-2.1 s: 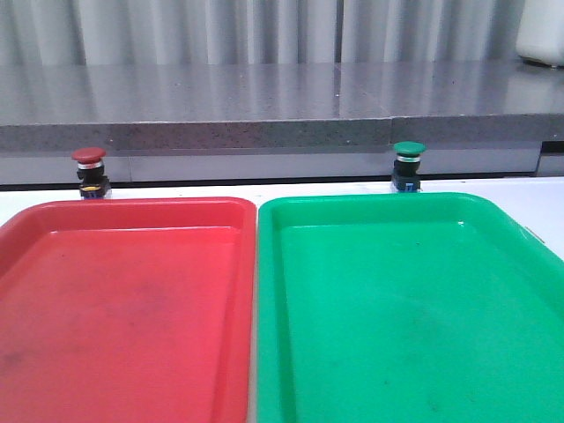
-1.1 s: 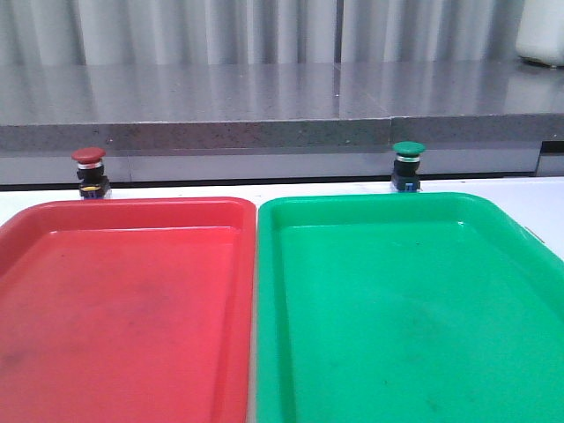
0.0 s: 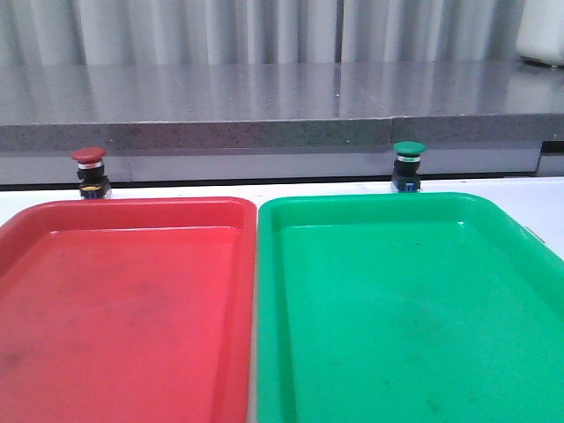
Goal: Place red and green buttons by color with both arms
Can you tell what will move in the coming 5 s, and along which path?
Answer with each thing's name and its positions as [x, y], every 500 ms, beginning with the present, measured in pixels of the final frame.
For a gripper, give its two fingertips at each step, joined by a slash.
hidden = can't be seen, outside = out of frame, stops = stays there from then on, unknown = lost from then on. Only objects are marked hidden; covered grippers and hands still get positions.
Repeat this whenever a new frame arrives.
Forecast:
red push button: [92, 174] [92, 174] [92, 174] [92, 174] [92, 174] [92, 174] [80, 109] [70, 152] [77, 238] [69, 270] [68, 275]
left gripper: outside outside outside [10, 75]/[41, 73] [37, 128]/[101, 126] [65, 165]/[108, 164] [56, 105]/[97, 103] [39, 144]/[89, 140] [41, 231]/[94, 225] [29, 266]/[90, 260] [21, 189]/[99, 181]

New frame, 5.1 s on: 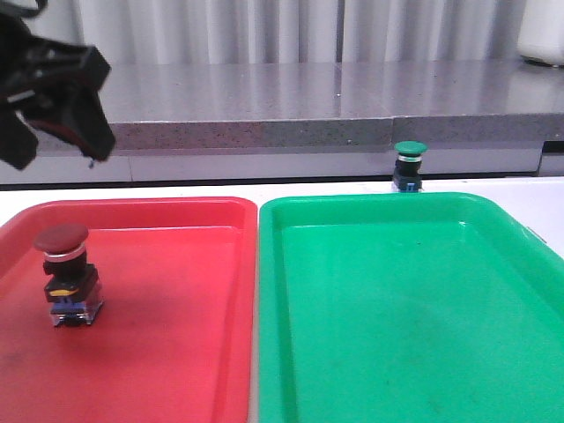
green push button: [408, 167] [408, 167] [408, 167] [408, 167] [408, 167] [408, 167] [408, 167] [410, 167] [411, 140] [420, 181] [428, 247]
right gripper: outside outside outside outside outside [478, 100]/[549, 90] [391, 154]/[451, 144] [395, 170]/[429, 164] [396, 141]/[430, 133] [405, 181]/[442, 168] [415, 247]/[455, 231]

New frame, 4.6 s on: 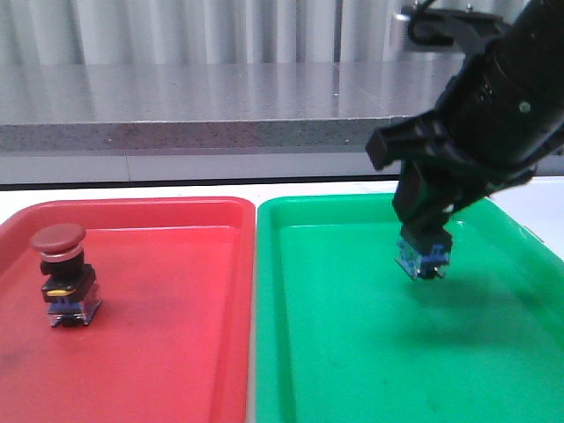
green push button: [426, 232] [429, 253] [427, 267] stops
right gripper: [412, 234]/[450, 218] [416, 253]/[457, 236] [410, 257]/[476, 236] [436, 88]/[486, 71] outside outside outside outside outside outside outside

